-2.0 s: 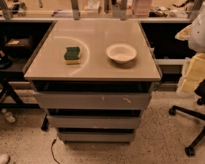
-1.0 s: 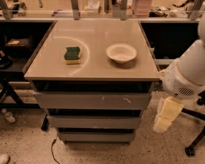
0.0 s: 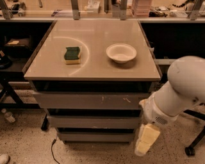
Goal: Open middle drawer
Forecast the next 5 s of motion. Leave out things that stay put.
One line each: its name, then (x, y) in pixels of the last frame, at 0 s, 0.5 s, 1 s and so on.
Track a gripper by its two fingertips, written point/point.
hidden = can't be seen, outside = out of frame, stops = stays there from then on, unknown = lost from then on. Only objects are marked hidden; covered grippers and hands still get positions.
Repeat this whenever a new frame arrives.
gripper: (139, 154)/(140, 103) (124, 162)/(127, 118) (116, 163)/(121, 125) (112, 163)/(118, 127) (108, 163)/(118, 126) (107, 156)/(119, 122) (107, 150)/(119, 118) (108, 146)/(120, 115) (108, 143)/(119, 115) stops

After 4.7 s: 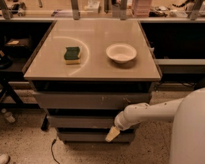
gray drawer: (94, 119) (94, 120) (94, 121) (94, 122) (94, 125) (94, 127) (94, 128) (94, 130) (94, 132) (94, 132) (93, 134)
gripper: (108, 141)/(119, 115) (108, 143)/(119, 116) (107, 145)/(119, 117) (108, 148)/(119, 119) (110, 152)/(120, 123) (111, 156)/(121, 126) (113, 160)/(122, 130) (116, 163)/(125, 133) (115, 163)/(124, 134) (112, 163)/(120, 133) (114, 163)/(121, 138)

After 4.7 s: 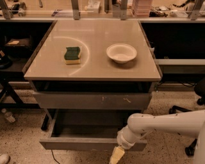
gray drawer: (94, 132) (93, 135) (93, 138) (93, 140) (93, 141) (93, 142) (93, 142) (93, 142) (93, 143) (93, 145) (93, 146)
gripper: (111, 163)/(118, 133) (116, 163)/(122, 140) (120, 163)/(127, 148) (122, 163)/(129, 153) (122, 163)/(128, 152) (122, 163)/(127, 150) (120, 163)/(125, 152) (117, 163)/(124, 155) (121, 163)/(128, 158) (126, 163)/(133, 161) (132, 163)/(138, 163)

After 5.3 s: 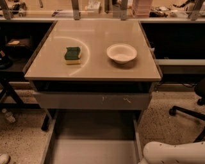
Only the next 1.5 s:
gripper: (132, 163)/(138, 163) (136, 163)/(142, 163) outside outside

